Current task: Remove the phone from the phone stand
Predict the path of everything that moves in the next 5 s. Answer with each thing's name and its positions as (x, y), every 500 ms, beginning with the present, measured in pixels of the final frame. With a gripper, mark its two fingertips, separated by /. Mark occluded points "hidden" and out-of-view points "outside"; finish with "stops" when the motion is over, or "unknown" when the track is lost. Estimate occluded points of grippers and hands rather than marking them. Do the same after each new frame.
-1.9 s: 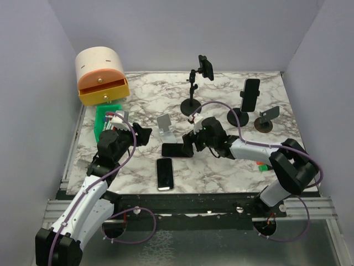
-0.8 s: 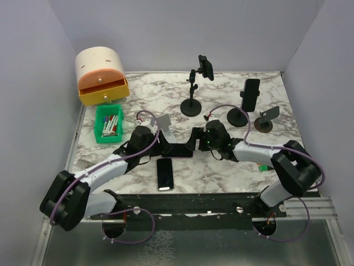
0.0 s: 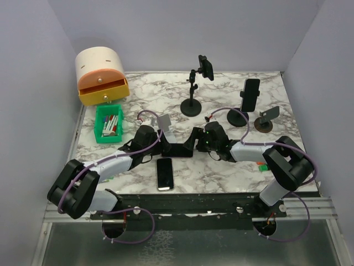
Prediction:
black phone with purple edge: (177, 150) (178, 150) (180, 151) (186, 150) (191, 151) (196, 155) (196, 155) (196, 155) (196, 155) (196, 155) (195, 159)
robot's left gripper: (160, 147)/(171, 145) (164, 148)/(173, 146) (167, 148)/(173, 147) (175, 141)/(180, 140) (182, 140)/(188, 139) (185, 142)/(197, 142) (161, 118)/(179, 121) (141, 126)/(161, 132) stops
robot's right gripper: (184, 145)/(196, 146) (186, 147)/(193, 148) (190, 148)/(195, 150) (195, 154)/(201, 155) (198, 158)/(205, 160) (202, 159)/(217, 160) (199, 152)/(215, 148) (193, 154)/(208, 147) (191, 158)/(205, 149) (190, 159)/(203, 151) (189, 160)/(202, 154)

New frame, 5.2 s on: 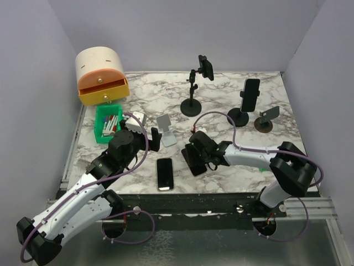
black phone with purple edge: (194, 161) (186, 165) (186, 165) (186, 165) (186, 166) (185, 169) (184, 173) (184, 173) (183, 173) (181, 173) (180, 173)
robot's left gripper: (141, 128)/(161, 134) (143, 129)/(163, 135) (143, 129)/(163, 135) (144, 130)/(163, 136) (144, 130)/(163, 136) (144, 130)/(163, 136) (144, 130)/(164, 136) (144, 131)/(164, 137) (144, 131)/(164, 137) (144, 131)/(163, 136) (147, 121)/(165, 123)
robot's right gripper: (189, 163)/(201, 160) (181, 168)/(194, 168) (189, 159)/(205, 159) (190, 146)/(200, 147) (190, 147)/(194, 148) (187, 153)/(190, 153) (186, 153)/(195, 153) (188, 174)/(200, 175) (181, 172)/(191, 174) (182, 170)/(191, 172) (197, 150)/(209, 145)

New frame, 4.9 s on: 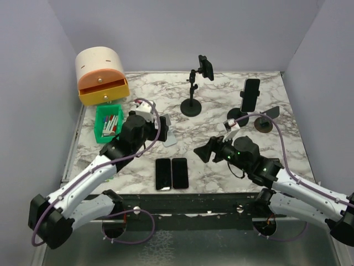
silver folding phone stand: (166, 130) (166, 130) (166, 130) (168, 130) (170, 130) (181, 142) (194, 158) (195, 162) (197, 160) (202, 151) (227, 143)
robot's left gripper: (148, 123)/(167, 127) (151, 122)/(163, 121) (158, 121)/(165, 121) (162, 121)/(166, 121) (165, 122)/(165, 122) (177, 125)/(177, 125) (189, 147)/(189, 147) (191, 153)/(191, 153) (191, 154)/(191, 154) (183, 132)/(189, 153) (152, 113)/(169, 126)
robot's right gripper: (195, 149)/(207, 146) (202, 154)/(213, 146) (200, 157)/(209, 147) (198, 158)/(206, 148) (198, 158)/(206, 148) (198, 152)/(207, 138) (201, 159)/(207, 145) (199, 159)/(204, 149) (197, 154)/(199, 151) (206, 143)/(207, 143) (233, 134)/(234, 134)

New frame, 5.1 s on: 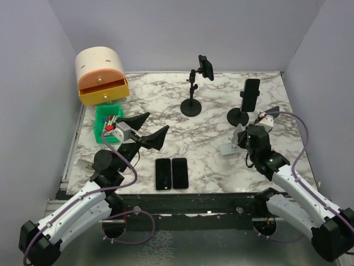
silver folding phone stand: (233, 142) (251, 136) (255, 137) (259, 137) (261, 138) stops
robot's left gripper: (150, 113)/(168, 125) (149, 114)/(166, 125) (149, 115)/(166, 126) (151, 115)/(167, 126) (152, 115)/(168, 127) (153, 116)/(169, 127) (149, 114)/(166, 118) (168, 103)/(185, 105) (212, 106)/(226, 112) (231, 98)/(245, 107) (241, 84)/(256, 93)
robot's right gripper: (241, 134)/(242, 134) (262, 131)/(264, 132) (271, 129)/(272, 130) (273, 131)/(274, 133) (269, 130)/(280, 141) (282, 112)/(294, 129) (250, 93)/(263, 99) (238, 115)/(252, 115) (248, 121)/(264, 119) (268, 133)/(286, 127) (266, 136)/(284, 130)

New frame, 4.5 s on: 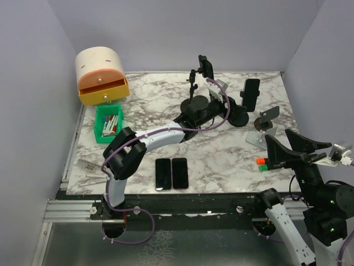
black phone with grey edge: (250, 95) (250, 95) (250, 95) (250, 95) (251, 96) (251, 99) (245, 110) (216, 138) (173, 174) (151, 191) (153, 199)
black round-base clamp stand: (241, 110) (241, 110) (241, 110) (241, 110) (241, 110) (241, 113) (233, 123) (210, 140) (188, 158) (175, 175) (176, 179)
robot's left gripper: (231, 98)/(245, 107) (242, 84)/(256, 93) (242, 83)/(255, 90) (244, 85)/(254, 89) (247, 87)/(250, 88) (249, 90)/(252, 91) (245, 99)/(247, 100) (239, 103)/(239, 103) (228, 115)/(228, 115) (224, 114)/(224, 114) (181, 103)/(190, 110)
robot's right gripper: (268, 133)/(286, 128) (266, 136)/(284, 130) (265, 138)/(284, 132) (266, 138)/(284, 132) (266, 138)/(284, 132) (266, 138)/(284, 132) (274, 137)/(294, 131) (269, 129)/(288, 124) (247, 119)/(263, 114) (242, 121)/(258, 117) (221, 124)/(233, 118)

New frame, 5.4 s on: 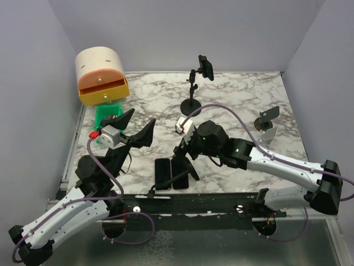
black phone with grey edge: (153, 197) (153, 198) (153, 198) (153, 198) (154, 198) (156, 192) (164, 170) (183, 147) (196, 153) (195, 158) (194, 159)
black round-base clamp stand: (175, 178) (175, 179) (175, 179) (175, 179) (175, 179) (178, 178) (187, 172) (199, 161) (205, 165) (204, 168) (204, 169)
robot's left gripper: (136, 108)/(156, 118) (122, 115)/(142, 123) (123, 115)/(144, 123) (124, 116)/(144, 124) (125, 116)/(146, 124) (126, 116)/(147, 124) (114, 112)/(136, 119) (145, 105)/(165, 120) (180, 125)/(185, 150) (195, 132)/(194, 152) (196, 143)/(196, 148)
robot's right gripper: (174, 156)/(183, 139) (175, 174)/(174, 155) (174, 185)/(169, 169) (173, 186)/(169, 175) (171, 184)/(169, 180) (176, 182)/(176, 178) (186, 168)/(187, 164) (195, 154)/(197, 151) (204, 157)/(205, 153) (199, 163)/(200, 159) (199, 164)/(200, 159)

